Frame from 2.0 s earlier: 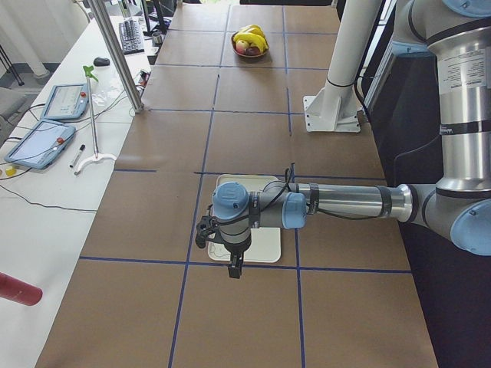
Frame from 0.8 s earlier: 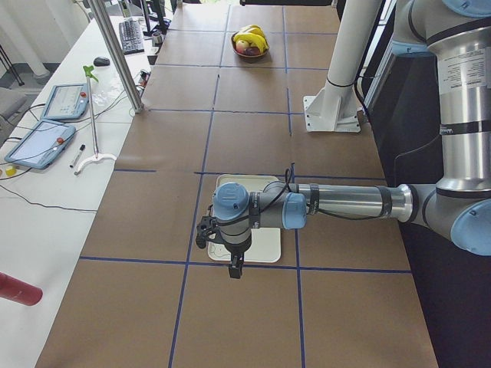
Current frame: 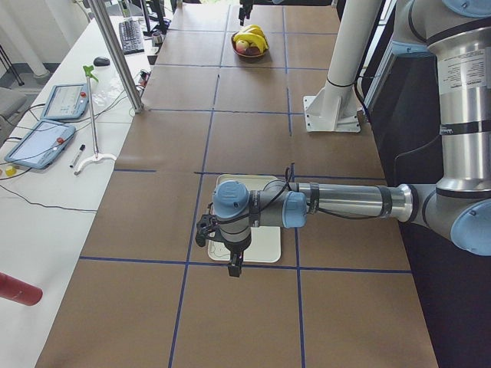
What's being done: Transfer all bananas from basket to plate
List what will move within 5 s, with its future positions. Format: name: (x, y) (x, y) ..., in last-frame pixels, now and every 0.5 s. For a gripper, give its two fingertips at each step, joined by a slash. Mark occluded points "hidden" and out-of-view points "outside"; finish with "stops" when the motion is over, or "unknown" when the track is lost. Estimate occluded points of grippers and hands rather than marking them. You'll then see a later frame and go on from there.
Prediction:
large yellow banana: (252, 40) (252, 40) (252, 40) (252, 40) (252, 39) (250, 39) (246, 39) (242, 42) (240, 54) (237, 65) (238, 75)
robot's left gripper: (238, 272)/(244, 244) (238, 271)/(243, 244) (238, 271)/(243, 244) (238, 271)/(243, 244) (238, 271)/(243, 244) (238, 270)/(243, 243) (232, 263)/(238, 237) (202, 238)/(214, 214) (199, 198)/(210, 175) (209, 158)/(219, 138) (224, 128)/(235, 110)
robot's right gripper: (243, 25)/(248, 19) (246, 35)/(252, 29) (246, 38)/(252, 31) (246, 39)/(251, 32) (246, 40)/(250, 34) (246, 36)/(248, 33) (241, 35)/(244, 32) (233, 42)/(235, 39) (231, 53)/(233, 51) (228, 65)/(230, 65) (227, 78)/(229, 78)

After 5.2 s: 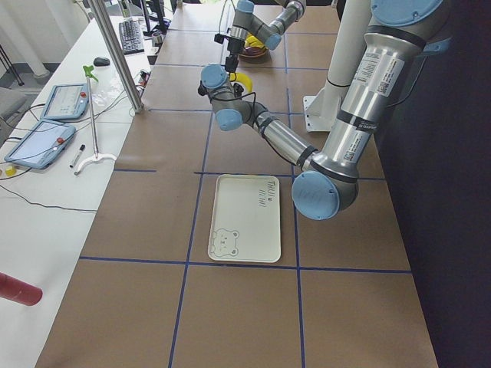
large yellow banana: (239, 80) (239, 81) (239, 83) (239, 85) (239, 85) (239, 87) (237, 92) (223, 123) (221, 158) (226, 194) (230, 220)
robot's left gripper: (229, 117)/(240, 100) (242, 101)/(252, 84) (247, 93)/(257, 76) (248, 93)/(258, 76) (251, 90)/(257, 80) (252, 90)/(256, 81) (249, 93)/(253, 85) (233, 121)/(235, 112) (226, 157)/(227, 147) (230, 198)/(233, 189) (244, 225)/(247, 215)
robot's right gripper: (227, 80)/(229, 81) (228, 82)/(230, 83) (231, 85)/(234, 86) (233, 86)/(236, 86) (233, 86)/(236, 86) (232, 85)/(236, 86) (228, 80)/(235, 82) (224, 79)/(231, 79) (229, 75)/(234, 69) (232, 67)/(235, 60) (232, 66)/(235, 59)

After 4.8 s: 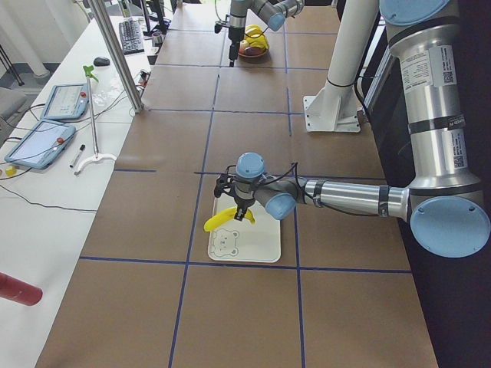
large yellow banana: (229, 216) (231, 226) (234, 235) (238, 237) stops
robot's left gripper: (240, 218)/(244, 209) (247, 231)/(250, 222) (248, 237)/(252, 228) (250, 240)/(254, 231) (247, 243)/(255, 225) (236, 234)/(244, 213) (227, 205)/(233, 184) (225, 198)/(231, 178) stops
robot's right gripper: (232, 66)/(235, 60) (232, 66)/(235, 59) (232, 66)/(235, 59) (232, 66)/(235, 59) (230, 64)/(234, 57) (228, 50)/(230, 43) (237, 37)/(235, 30) (247, 33)/(246, 25) (251, 27)/(255, 20) stops

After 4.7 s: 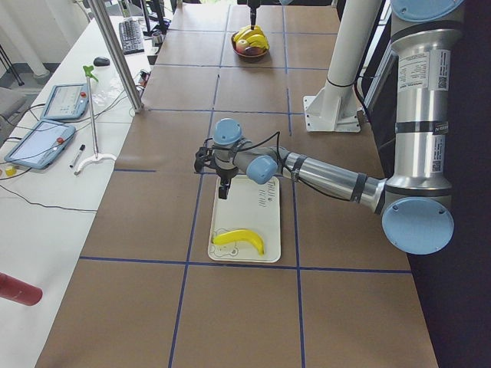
slender yellow banana: (255, 39) (255, 39) (255, 39) (255, 39) (255, 39) (255, 39) (255, 38) (249, 36) (241, 34) (235, 36) (238, 50)
robot's left gripper: (225, 197)/(230, 177) (225, 197)/(230, 177) (225, 197)/(230, 177) (225, 197)/(230, 177) (225, 197)/(230, 177) (225, 197)/(230, 177) (225, 197)/(230, 177) (225, 197)/(230, 177) (224, 196)/(229, 176) (221, 188)/(225, 168) (218, 161)/(217, 141)
robot's right gripper: (253, 29)/(253, 21) (252, 31)/(255, 24) (256, 37)/(262, 32) (260, 39)/(266, 33) (260, 41)/(265, 36) (261, 42)/(264, 39) (260, 41)/(263, 39) (259, 36)/(261, 34) (253, 31)/(256, 29) (241, 36)/(243, 35) (239, 53)/(240, 53)

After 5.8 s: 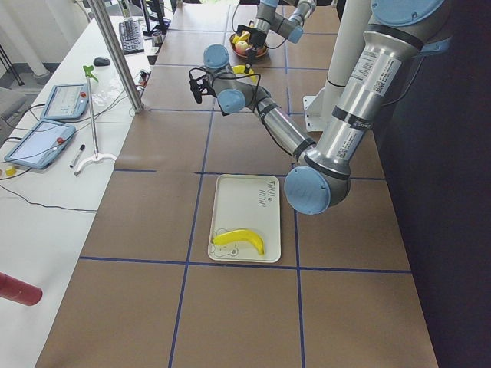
slender yellow banana: (243, 72) (245, 77) hidden hidden hidden (238, 88) (238, 88) (236, 96) (234, 105) (232, 115) (236, 145)
robot's left gripper: (224, 114)/(218, 95) (223, 105)/(215, 87) (224, 100)/(214, 83) (225, 97)/(215, 81) (228, 95)/(218, 79) (231, 95)/(221, 80) (231, 93)/(225, 84) (230, 92)/(226, 85) (229, 94)/(225, 87) (223, 114)/(220, 108) (221, 153)/(218, 146)
robot's right gripper: (246, 73)/(246, 74) (253, 81)/(252, 82) (251, 84)/(251, 85) (250, 86)/(250, 87) (250, 86)/(250, 87) (250, 86)/(250, 86) (250, 86)/(250, 86) (250, 86)/(250, 86) (250, 83)/(250, 85) (242, 82)/(243, 80) (234, 75)/(236, 68)

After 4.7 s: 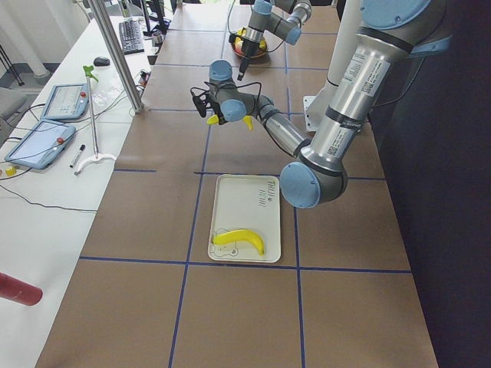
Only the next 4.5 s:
slender yellow banana: (232, 118) (238, 158) (242, 191) (242, 206) (240, 216) (239, 223) stops
robot's left gripper: (221, 126)/(217, 119) (224, 167)/(221, 159) (230, 199)/(227, 192) (230, 214)/(225, 207) (228, 226)/(224, 219) (224, 231)/(221, 221) (218, 231)/(214, 210) (214, 209)/(214, 188) (216, 197)/(217, 176) (218, 196)/(218, 175)
robot's right gripper: (239, 80)/(241, 77) (232, 71)/(234, 63) (232, 64)/(232, 56) (233, 62)/(233, 54) (233, 62)/(233, 54) (233, 62)/(233, 54) (231, 59)/(232, 51) (233, 44)/(231, 36) (245, 30)/(241, 21) (252, 29)/(250, 21)

